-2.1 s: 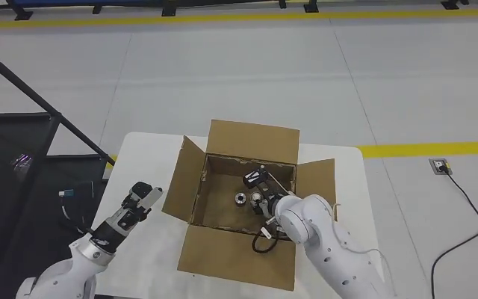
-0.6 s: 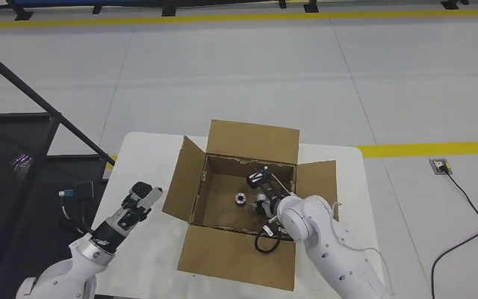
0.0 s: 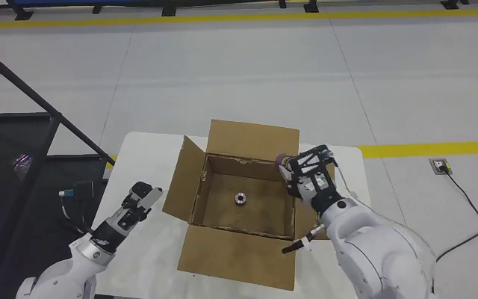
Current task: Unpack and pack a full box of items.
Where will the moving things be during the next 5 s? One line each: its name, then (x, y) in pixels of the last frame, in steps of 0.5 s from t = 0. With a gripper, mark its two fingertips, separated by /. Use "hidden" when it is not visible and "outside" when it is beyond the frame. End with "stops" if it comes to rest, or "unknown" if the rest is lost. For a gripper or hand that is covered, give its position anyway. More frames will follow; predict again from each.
cardboard box: (244, 200) (244, 200) (244, 200) (244, 200) (244, 200) (243, 200) (236, 201) (229, 201) (224, 202) stops
spray can with silver top: (288, 164) (352, 180) (351, 195) (344, 200) stops
small bottle with dark tip: (240, 199) (240, 199) (240, 199) (240, 199) (240, 199) (239, 199) (233, 200) (227, 200) (222, 201) hidden hidden
robot's left gripper: (147, 186)/(160, 191) (147, 186)/(160, 191) (147, 186)/(160, 191) (147, 186)/(160, 191) (145, 185)/(159, 190) (139, 193)/(174, 193) (164, 190)/(179, 190) (164, 192)/(164, 192) (146, 198)/(147, 198) (118, 206)/(148, 200) (114, 210)/(147, 205)
robot's right gripper: (282, 165)/(295, 159) (360, 171)/(373, 171) (344, 194)/(354, 194) (335, 196)/(355, 197) (339, 182)/(378, 184) (302, 168)/(357, 152) (253, 189)/(297, 164) (238, 201)/(278, 174) (212, 217)/(245, 187) (202, 215)/(234, 189) (211, 207)/(228, 195)

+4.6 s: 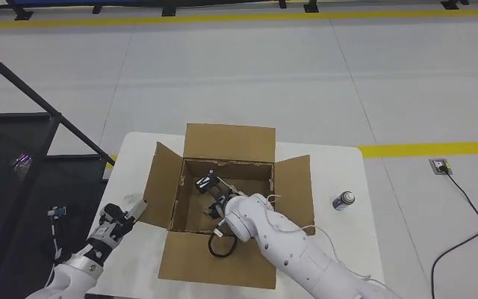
cardboard box: (224, 202) (224, 202) (224, 202) (224, 202) (224, 202) (224, 202) (224, 202) (224, 202) (219, 200) (214, 198) (214, 198)
small bottle with dark tip: hidden hidden hidden (348, 190) (342, 223) (331, 226) (329, 226) hidden hidden (329, 226) (329, 226)
robot's left gripper: (114, 208)/(146, 202) (113, 211)/(146, 205) (125, 205)/(158, 202) (138, 200)/(170, 200) (144, 200)/(175, 201) (130, 205)/(161, 203) (117, 205)/(148, 201) (118, 203)/(149, 200) (107, 208)/(136, 202) stops
robot's right gripper: (202, 214)/(234, 189) (214, 203)/(223, 196) (211, 189)/(218, 184) (340, 184)/(350, 184) (335, 220)/(343, 221) (327, 222)/(335, 223) (314, 217)/(351, 221) (291, 202)/(327, 200) (265, 196)/(303, 189) (281, 187)/(325, 177) (280, 188)/(325, 178)

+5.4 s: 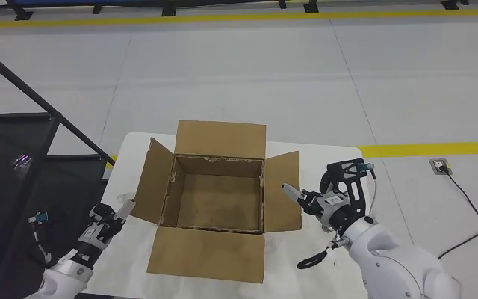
small bottle with dark tip: (329, 226) hidden (329, 226) (329, 226) (329, 226) (327, 217) (322, 193) hidden hidden hidden hidden
robot's left gripper: (105, 207)/(134, 201) (105, 207)/(134, 201) (105, 207)/(134, 201) (105, 207)/(134, 201) (105, 207)/(134, 201) (105, 207)/(134, 201) (105, 207)/(134, 201) (83, 207)/(109, 194) (59, 212)/(80, 194) stops
robot's right gripper: (280, 188)/(325, 178) (282, 195)/(327, 187) (308, 218)/(352, 217) (308, 230)/(350, 230) (312, 226)/(355, 228) (320, 223)/(337, 224) (334, 193)/(343, 193) (234, 179)/(243, 174) (199, 190)/(206, 185) (204, 201)/(218, 190) (189, 195)/(214, 178)

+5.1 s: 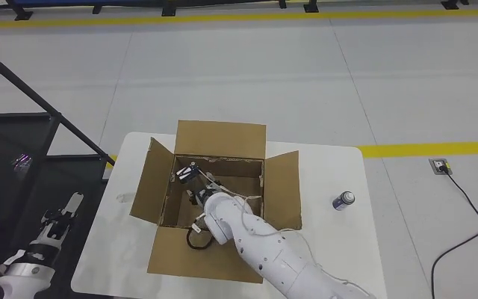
spray can with silver top: (344, 200) hidden hidden (344, 200) (335, 167) (246, 181) (227, 189) stops
robot's left gripper: (59, 212)/(80, 194) (59, 212)/(80, 194) (59, 212)/(80, 194) (59, 212)/(80, 194) (59, 212)/(80, 194) (59, 212)/(80, 194) (59, 212)/(80, 194) (57, 210)/(78, 192) (94, 200)/(122, 194) (140, 202)/(169, 210) (166, 211)/(198, 223)
robot's right gripper: (185, 194)/(212, 176) (265, 175)/(313, 167) (327, 187)/(370, 198) (330, 192)/(355, 198) (326, 161)/(341, 162) (218, 190)/(229, 183) (225, 188)/(235, 183) (216, 196)/(244, 181) (218, 203)/(260, 179) (235, 207)/(276, 184) (292, 186)/(309, 185)

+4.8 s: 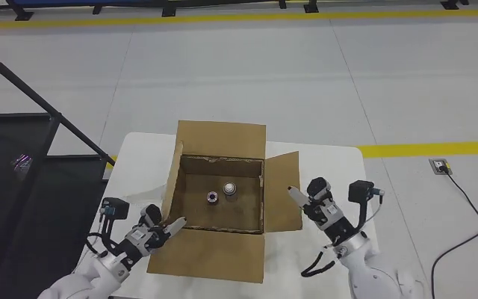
cardboard box: (214, 198) (214, 198) (214, 198) (214, 198) (214, 198) (214, 198) (214, 198) (214, 197) (214, 191) (213, 188) (212, 197)
robot's left gripper: (155, 208)/(186, 221) (171, 212)/(205, 224) (168, 208)/(202, 216) (106, 204)/(136, 203) (127, 241)/(144, 256) (128, 241)/(142, 252) (151, 262)/(151, 268) (151, 258)/(139, 266) (149, 235)/(133, 236) (155, 227)/(143, 228) (162, 218)/(165, 219)
robot's right gripper: (288, 190)/(314, 181) (272, 205)/(278, 191) (224, 219)/(238, 198) (210, 217)/(230, 199) (209, 215)/(230, 199) (209, 215)/(229, 201) (224, 186)/(245, 174) (246, 147)/(272, 148) (248, 129)/(274, 138) (250, 126)/(260, 137) (256, 147)/(249, 150)

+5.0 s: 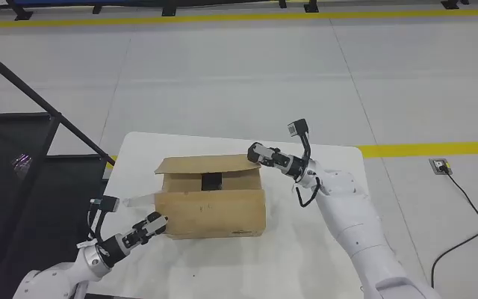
clear tape strip: (143, 200) (143, 200) (143, 200) (142, 201) (141, 202) (141, 202) (137, 200) (119, 188) (118, 177) (129, 170) (148, 167)
robot's left gripper: (162, 218)/(165, 219) (167, 214)/(176, 214) (161, 209)/(167, 208) (117, 209)/(111, 202) (125, 221)/(114, 201) (146, 217)/(135, 193) (147, 199)/(134, 174) (127, 182)/(116, 166) (127, 175)/(119, 163) (148, 172)/(154, 164) (171, 176)/(187, 172)
robot's right gripper: (256, 147)/(249, 150) (233, 161)/(241, 167) (223, 181)/(238, 185) (227, 179)/(240, 186) (227, 179)/(240, 186) (227, 179)/(240, 186) (227, 179)/(240, 186) (227, 179)/(240, 186) (227, 179)/(240, 186) (231, 181)/(243, 189) (230, 185)/(241, 190)

